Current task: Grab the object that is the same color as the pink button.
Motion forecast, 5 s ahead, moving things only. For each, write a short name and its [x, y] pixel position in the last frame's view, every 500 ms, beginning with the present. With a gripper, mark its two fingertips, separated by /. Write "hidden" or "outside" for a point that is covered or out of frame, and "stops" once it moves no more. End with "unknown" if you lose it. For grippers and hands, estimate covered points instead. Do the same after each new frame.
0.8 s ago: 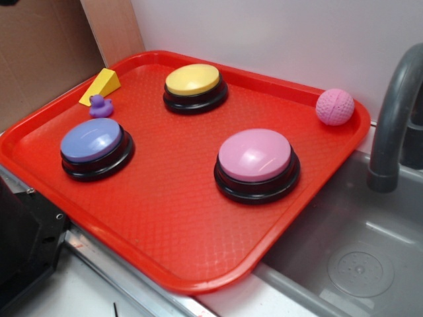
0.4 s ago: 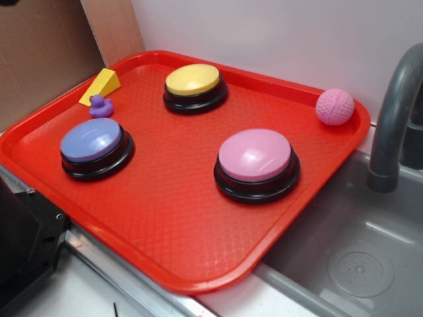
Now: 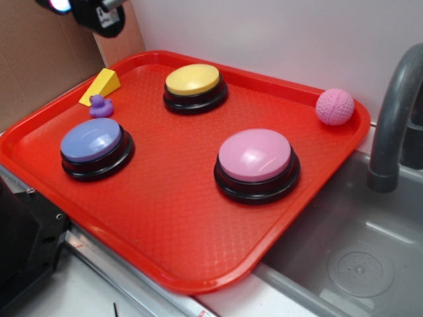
robot's right gripper: [69, 9]/[106, 27] [159, 33]/[202, 47] [184, 50]/[227, 60] [198, 80]/[242, 93] [237, 109]/[283, 111] [283, 97]/[333, 100] [300, 101]/[353, 113] [298, 105]/[349, 119] [295, 107]/[344, 123] [293, 104]/[342, 119] [292, 104]/[341, 119]

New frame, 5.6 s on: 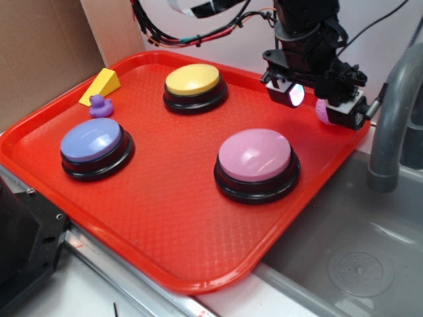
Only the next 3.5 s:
pink dimpled ball: [334, 107] [334, 107] [333, 108] [335, 110] [338, 111] hidden hidden [219, 63]
robot's right gripper: [301, 106]/[351, 121] [303, 106]/[350, 121] [315, 112]/[339, 119] [303, 116]/[345, 129] [303, 113]/[350, 128] [320, 112]/[349, 122] [293, 113]/[315, 118] [185, 59]/[204, 56]

